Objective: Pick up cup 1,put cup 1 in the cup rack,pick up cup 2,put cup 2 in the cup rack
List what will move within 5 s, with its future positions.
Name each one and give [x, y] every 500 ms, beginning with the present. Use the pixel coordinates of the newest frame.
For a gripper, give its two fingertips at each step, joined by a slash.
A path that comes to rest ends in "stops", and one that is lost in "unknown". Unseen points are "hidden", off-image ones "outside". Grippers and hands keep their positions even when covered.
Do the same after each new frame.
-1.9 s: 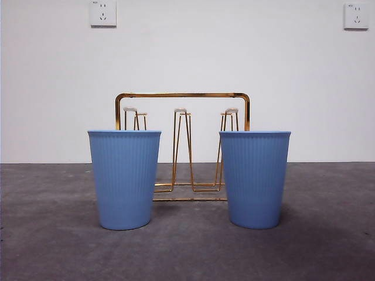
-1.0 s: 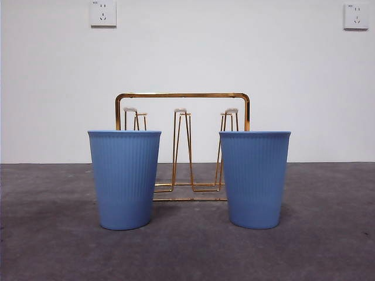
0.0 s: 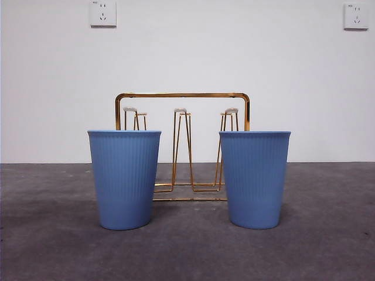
blue ribbed cup: [255, 177] [255, 177] [256, 177] [263, 91] hidden hidden hidden hidden hidden hidden hidden
right gripper: outside outside [272, 164]/[299, 170] [289, 92]/[294, 94] outside outside outside outside outside outside outside

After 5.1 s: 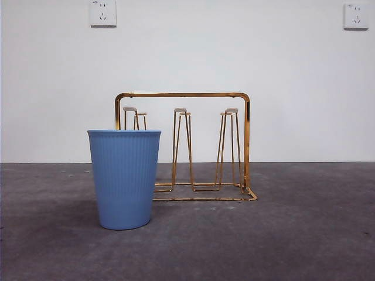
blue ribbed cup: hidden hidden hidden [252, 2] [249, 21] [239, 39] [234, 64] [236, 88] [240, 106] [241, 127] [239, 135]
left gripper: outside outside outside outside [229, 26]/[272, 14] [220, 37]/[263, 26] [215, 64]/[256, 56] [217, 85]/[257, 80] [220, 100]/[261, 97] [221, 119]/[262, 117] [218, 129]/[260, 127]

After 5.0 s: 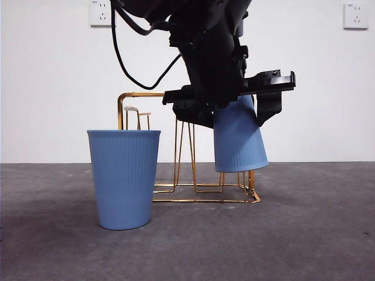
blue ribbed cup: [239, 135] [244, 139] [245, 143] stops
left gripper: [218, 129]/[260, 126] [222, 132]/[267, 128] [223, 133]/[271, 129] [223, 128]/[271, 126] [226, 121]/[277, 118] [229, 115]/[283, 109] [226, 99]/[282, 89] [200, 39]/[253, 26] outside outside outside
right gripper: outside outside outside outside outside outside outside outside outside [150, 40]/[180, 56] [135, 117]/[167, 125]

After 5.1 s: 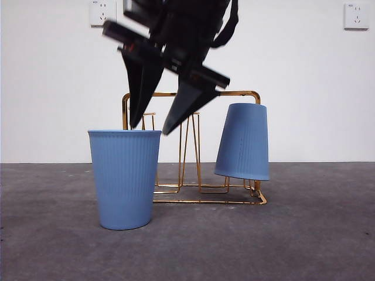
blue ribbed cup: [124, 177] [116, 155] [110, 8] hidden hidden hidden hidden hidden hidden hidden hidden
right gripper: [132, 128]/[165, 135] [142, 131]/[153, 133] outside outside outside outside outside outside outside outside outside

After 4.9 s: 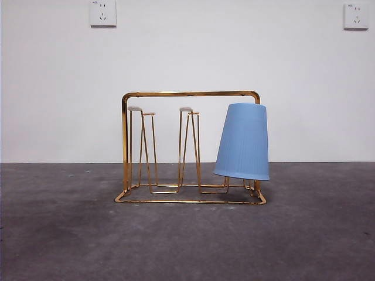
blue ribbed cup: hidden hidden [116, 11] [129, 54] [132, 84] [135, 110] [135, 130] [134, 140] [134, 140] [132, 142] [132, 143]
left gripper: outside outside outside [108, 43]/[151, 43] [113, 73]/[155, 76] [117, 98]/[159, 103] [118, 118]/[159, 124] [117, 127]/[159, 134] [117, 128]/[159, 134] [113, 130]/[159, 132] [109, 125]/[154, 123]

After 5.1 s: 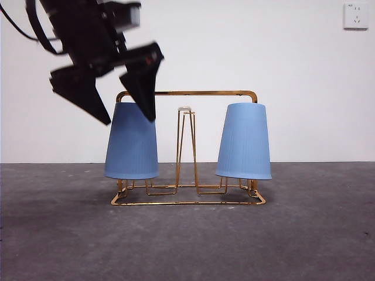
left gripper: [108, 124]/[152, 121] [84, 88]/[130, 78] outside outside outside outside outside outside outside outside outside

